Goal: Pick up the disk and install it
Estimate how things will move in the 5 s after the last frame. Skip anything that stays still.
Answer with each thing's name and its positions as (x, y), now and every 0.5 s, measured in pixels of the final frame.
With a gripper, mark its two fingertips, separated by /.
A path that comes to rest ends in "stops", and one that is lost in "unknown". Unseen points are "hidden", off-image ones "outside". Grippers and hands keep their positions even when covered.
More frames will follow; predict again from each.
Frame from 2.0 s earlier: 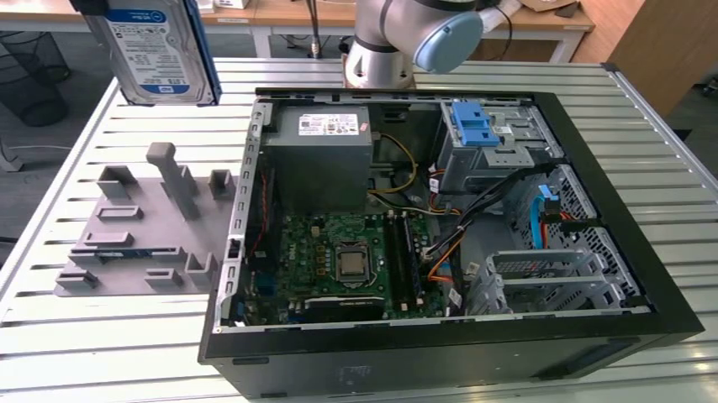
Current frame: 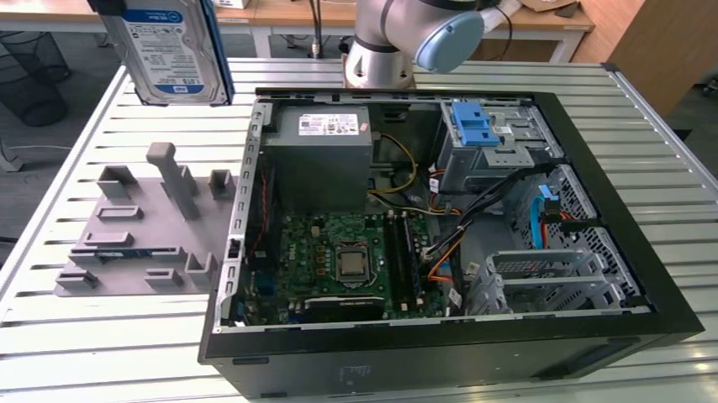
hard disk in blue caddy: (169, 40) (169, 41) (169, 41) (172, 41) (175, 41) (182, 42) (189, 42) (196, 42) (200, 43) stops
gripper: (121, 5)/(112, 18) (122, 6)/(113, 19) (122, 6)/(112, 19) (123, 6)/(113, 19) (127, 6)/(118, 19) (132, 6)/(123, 20) (136, 7)/(127, 20) (150, 7)/(141, 20) (154, 7)/(146, 20) stops

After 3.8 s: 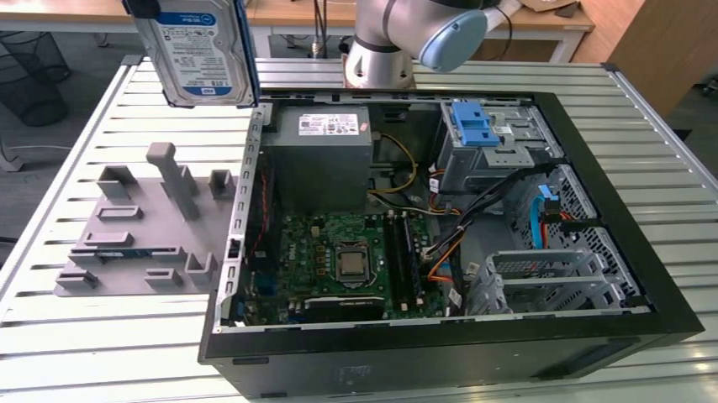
gripper: (153, 7)/(145, 20) (154, 7)/(146, 20) (154, 7)/(146, 20) (161, 8)/(153, 21) (161, 8)/(153, 21) (161, 8)/(153, 21) (161, 8)/(153, 21) (161, 8)/(153, 21) (163, 8)/(155, 21) stops

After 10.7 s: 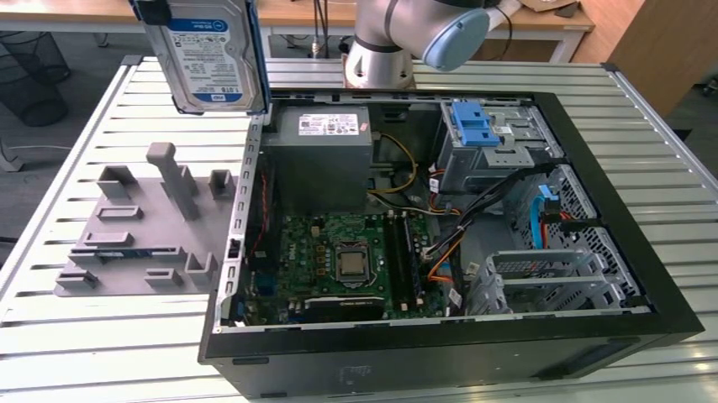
hard disk in blue caddy: (211, 48) (212, 48) (213, 49) (214, 49) (215, 49) (216, 50) (219, 50) (221, 50) (222, 50) stops
gripper: (164, 13)/(157, 27) (164, 13)/(157, 27) (166, 13)/(158, 27) (169, 13)/(161, 27) (169, 15)/(161, 29) (169, 16)/(162, 30) (174, 16)/(167, 30) (176, 16)/(168, 30) stops

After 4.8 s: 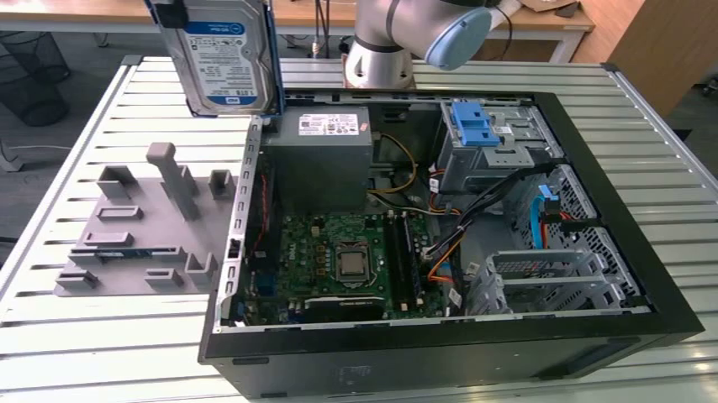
hard disk in blue caddy: (227, 50) (228, 50) (229, 50) (231, 50) (233, 50) (236, 50) (237, 50) (239, 50) (240, 50) stops
gripper: (181, 16)/(173, 30) (183, 16)/(176, 30) (184, 16)/(177, 30) (185, 16)/(178, 30) (189, 16)/(183, 30) (191, 16)/(184, 30) (193, 16)/(186, 30) stops

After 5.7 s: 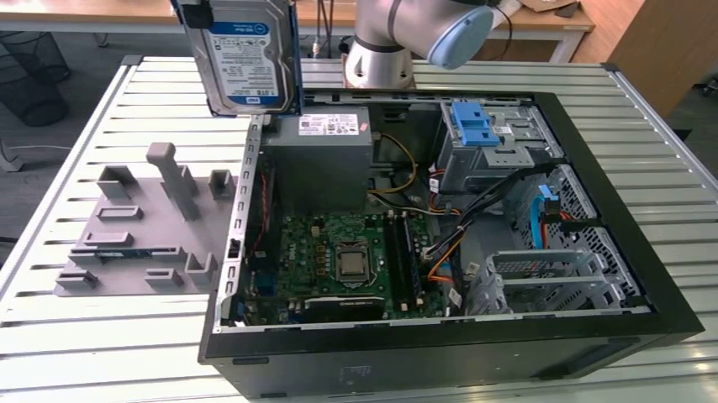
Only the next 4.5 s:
gripper: (205, 16)/(199, 30) (213, 16)/(207, 30) (219, 16)/(214, 30) stops

